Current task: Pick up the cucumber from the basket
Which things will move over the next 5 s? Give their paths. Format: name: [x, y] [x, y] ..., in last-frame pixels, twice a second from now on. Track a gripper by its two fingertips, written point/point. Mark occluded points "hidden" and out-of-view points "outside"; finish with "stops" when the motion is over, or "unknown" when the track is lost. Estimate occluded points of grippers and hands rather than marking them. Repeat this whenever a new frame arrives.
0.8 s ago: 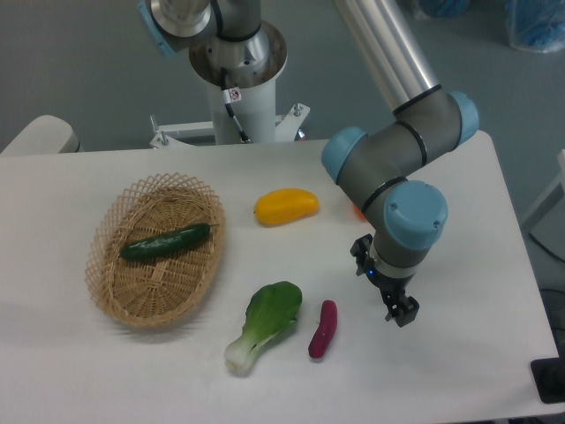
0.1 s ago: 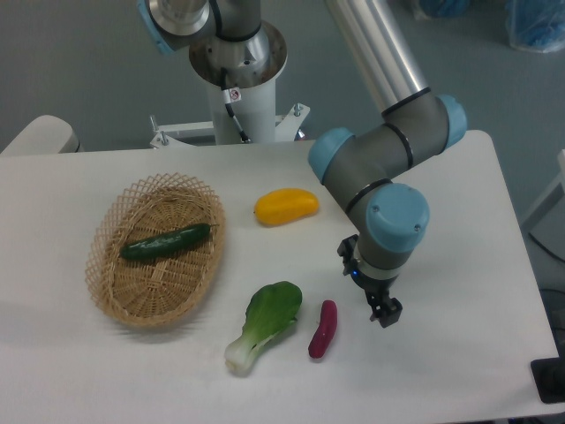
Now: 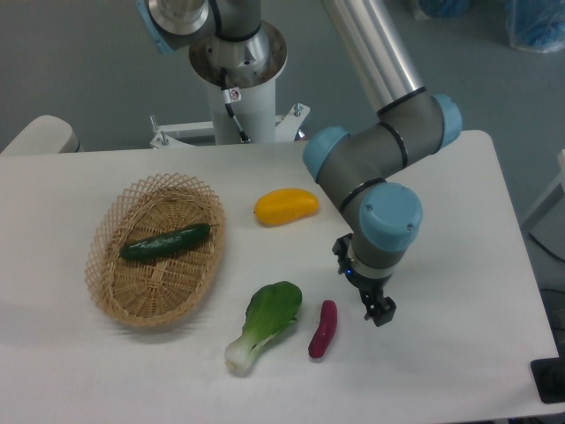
dark green cucumber: [166, 243] [166, 243] [166, 243] [166, 243] [166, 243] [166, 243] [169, 248] [202, 264] [235, 279] [276, 290] [324, 297]
gripper: [369, 317]/[344, 274] [337, 305]/[314, 264] [287, 290]/[263, 250] [219, 276]/[195, 238] [179, 258]/[159, 220] [169, 259]/[153, 234] [162, 256]/[160, 252] [184, 266]/[180, 262] [223, 284]/[219, 281] [292, 301]/[288, 297] [342, 307]/[338, 303]

